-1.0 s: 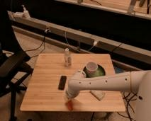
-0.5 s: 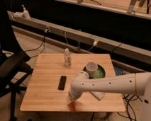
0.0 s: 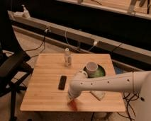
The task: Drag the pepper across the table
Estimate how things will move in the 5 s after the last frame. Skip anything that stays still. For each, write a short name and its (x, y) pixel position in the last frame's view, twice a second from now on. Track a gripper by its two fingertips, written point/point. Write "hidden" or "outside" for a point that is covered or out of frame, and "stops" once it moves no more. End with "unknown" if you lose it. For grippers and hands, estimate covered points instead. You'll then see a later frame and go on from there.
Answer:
red pepper: (72, 104) (72, 105) (72, 105) (71, 105) (71, 105) stops
robot's right gripper: (68, 102)/(75, 97) (71, 99)/(74, 97) (72, 99)/(72, 99) (68, 101)/(74, 97) (66, 104)/(77, 95) (67, 107)/(74, 96) (69, 106)/(74, 98) (68, 108)/(76, 96) (69, 112)/(75, 97) (68, 112)/(74, 97) (70, 108)/(73, 101)

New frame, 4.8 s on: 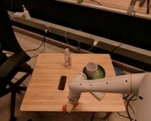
red pepper: (70, 106) (71, 105) (73, 100) (77, 91) (77, 91) (76, 93) (80, 97) (83, 99) (84, 100) (88, 99) (95, 99)
white rectangular sponge: (97, 93) (97, 93) (97, 93) (97, 93) (97, 93) (97, 93) (97, 93) (97, 93) (97, 93) (98, 93) (101, 93)
robot's right gripper: (69, 110)/(73, 99) (71, 106)/(72, 103) (74, 99)/(74, 98) (78, 90)/(82, 88) (73, 96)/(77, 93) (76, 92)/(77, 92) (81, 99)/(82, 98) (83, 101)/(87, 99) (82, 101)/(86, 99) (90, 99)/(90, 99) (96, 100)/(97, 100)

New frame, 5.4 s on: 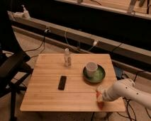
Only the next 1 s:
robot's right gripper: (102, 100)/(102, 100) (104, 100)/(107, 100) (97, 100)/(106, 100)

